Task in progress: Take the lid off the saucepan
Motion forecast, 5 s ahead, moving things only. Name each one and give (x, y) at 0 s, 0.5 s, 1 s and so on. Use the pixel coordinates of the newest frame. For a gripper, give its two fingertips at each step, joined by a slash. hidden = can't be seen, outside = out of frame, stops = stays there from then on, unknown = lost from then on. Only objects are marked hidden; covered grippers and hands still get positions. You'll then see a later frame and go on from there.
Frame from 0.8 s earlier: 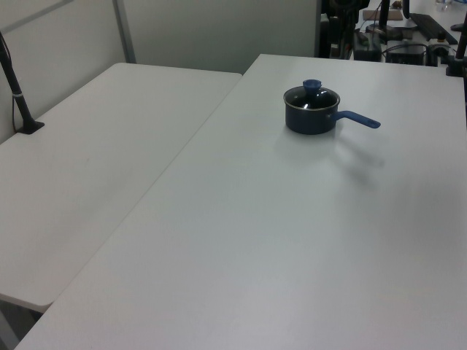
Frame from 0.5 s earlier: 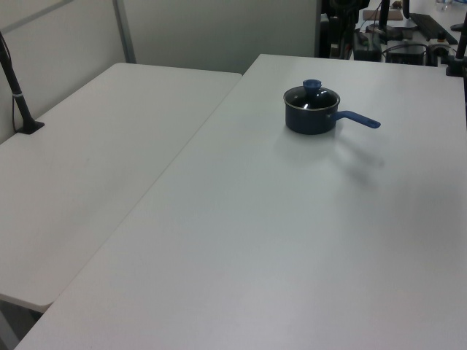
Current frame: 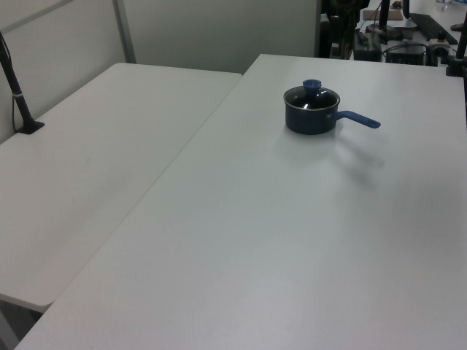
glass lid with blue knob: (312, 96) (312, 96) (311, 95) (311, 95) (311, 95) (309, 97) (311, 89) (323, 77) (349, 76) (369, 92) (374, 104)
robot gripper: (335, 58)/(342, 55) (323, 68)/(323, 58) (315, 80)/(312, 67) (311, 90)/(312, 77) (307, 90)/(314, 80) (307, 89)/(313, 83) (310, 81)/(315, 75) (322, 69)/(326, 63) (349, 69)/(351, 63) (370, 84)/(369, 79) (376, 98)/(373, 90)

